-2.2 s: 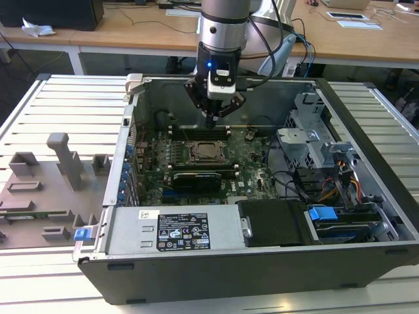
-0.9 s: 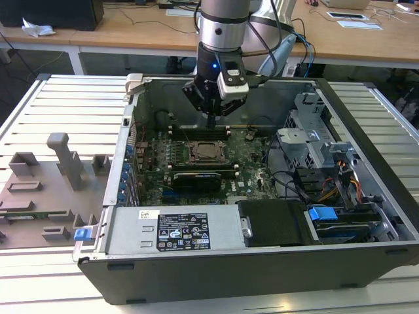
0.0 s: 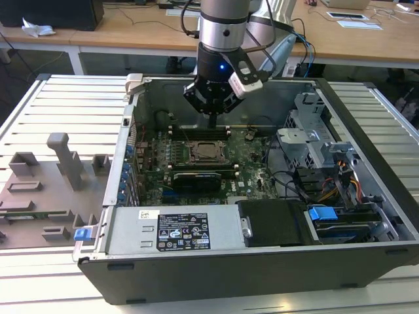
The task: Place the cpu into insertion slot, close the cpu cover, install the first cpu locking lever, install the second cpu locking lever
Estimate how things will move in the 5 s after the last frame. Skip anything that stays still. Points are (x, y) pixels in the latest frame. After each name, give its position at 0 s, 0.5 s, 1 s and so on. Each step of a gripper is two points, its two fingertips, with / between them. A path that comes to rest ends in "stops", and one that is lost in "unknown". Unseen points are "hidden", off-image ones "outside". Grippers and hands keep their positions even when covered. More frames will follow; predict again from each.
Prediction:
gripper: (212, 128)/(212, 128) (212, 128)/(211, 128) (205, 128)/(205, 128) (198, 128)/(198, 128) (193, 128)/(193, 128) (186, 129)/(186, 129) (181, 131)/(180, 131) (175, 131)/(175, 131) (174, 127)/(174, 127) (176, 126)/(176, 126) (186, 126)/(185, 126)

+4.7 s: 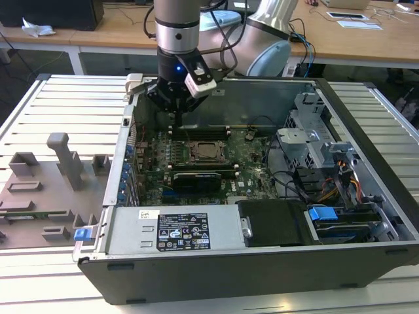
metal CPU locking lever: (187, 133) (190, 133) (196, 134) (204, 135) stops
gripper: (180, 126)/(180, 126) (187, 126)/(187, 126) (190, 126)/(190, 126) (192, 126)/(191, 126) (192, 127)/(192, 127) (194, 127)/(194, 127) (196, 127)/(196, 127) (199, 128)/(199, 128) (199, 130)/(199, 130) (199, 134)/(198, 134) (198, 135)/(198, 135)

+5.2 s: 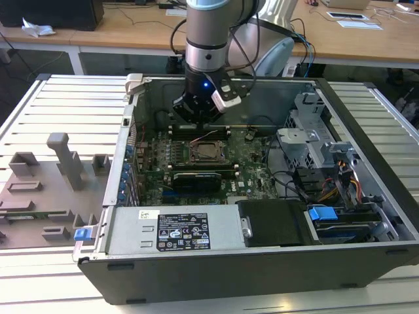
gripper: (199, 135)/(199, 135) (203, 135)/(202, 135) (208, 137)/(208, 137) (212, 138)/(211, 138) (213, 140)/(213, 140) (213, 140)/(213, 140) (214, 139)/(213, 139) (214, 144)/(214, 144) (214, 152)/(214, 152) (215, 158)/(215, 158) (216, 156)/(216, 156)

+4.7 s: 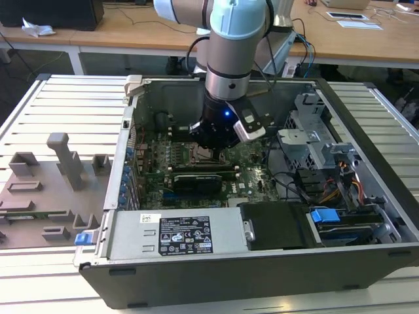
gripper: (215, 159)/(215, 159) (217, 150)/(216, 150) (218, 140)/(217, 140) (218, 137)/(218, 137) (218, 137)/(218, 137) (218, 137)/(218, 137) (219, 137)/(219, 137) (220, 139)/(220, 139) (220, 146)/(220, 146) (220, 152)/(219, 152) (215, 155)/(214, 155)

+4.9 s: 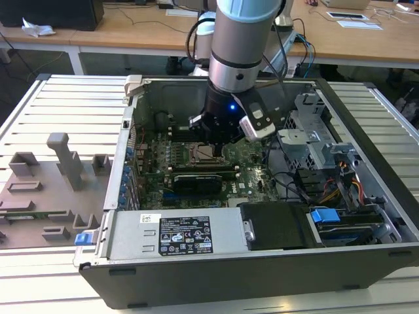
gripper: (216, 155)/(216, 155) (207, 156)/(207, 156) (197, 161)/(197, 161) (194, 166)/(193, 166) (190, 167)/(190, 167) (190, 166)/(189, 166) (190, 165)/(189, 165) (190, 163)/(189, 163) (196, 159)/(196, 159) (208, 158)/(208, 158) (212, 158)/(211, 158)

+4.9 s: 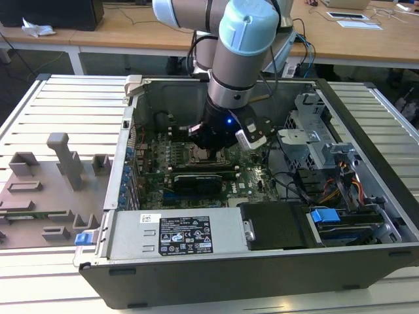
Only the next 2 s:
gripper: (212, 157)/(211, 157) (212, 157)/(212, 157) (213, 153)/(213, 153) (214, 145)/(213, 145) (214, 140)/(214, 140)

